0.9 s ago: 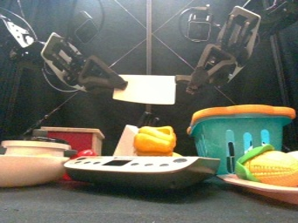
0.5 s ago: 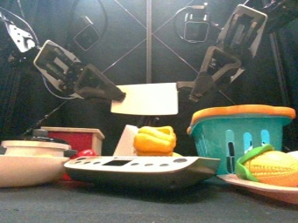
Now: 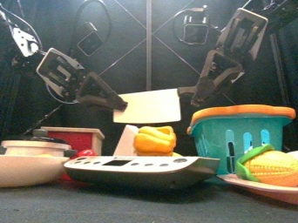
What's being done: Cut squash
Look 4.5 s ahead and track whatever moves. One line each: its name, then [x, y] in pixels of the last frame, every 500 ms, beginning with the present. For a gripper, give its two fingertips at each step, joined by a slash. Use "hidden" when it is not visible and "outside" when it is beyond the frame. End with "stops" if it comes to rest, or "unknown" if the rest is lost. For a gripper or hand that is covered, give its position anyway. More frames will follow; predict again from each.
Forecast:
toy cleaver knife: [152, 105] [153, 107] [154, 109] [156, 112] [156, 117] [156, 121] [156, 124] [155, 125] stops
left gripper: [126, 108]/[124, 105] [128, 110]/[126, 108] [129, 112]/[128, 110] [131, 115]/[129, 113] [131, 117]/[129, 115] [132, 120]/[130, 118] [132, 122]/[131, 120] [131, 122]/[130, 120] stops
right gripper: [194, 103]/[197, 105] [194, 105]/[197, 107] [194, 108]/[197, 109] [195, 110]/[198, 112] [197, 118]/[201, 119] [200, 125]/[203, 125] [201, 131]/[204, 131] [200, 130]/[203, 130] stops

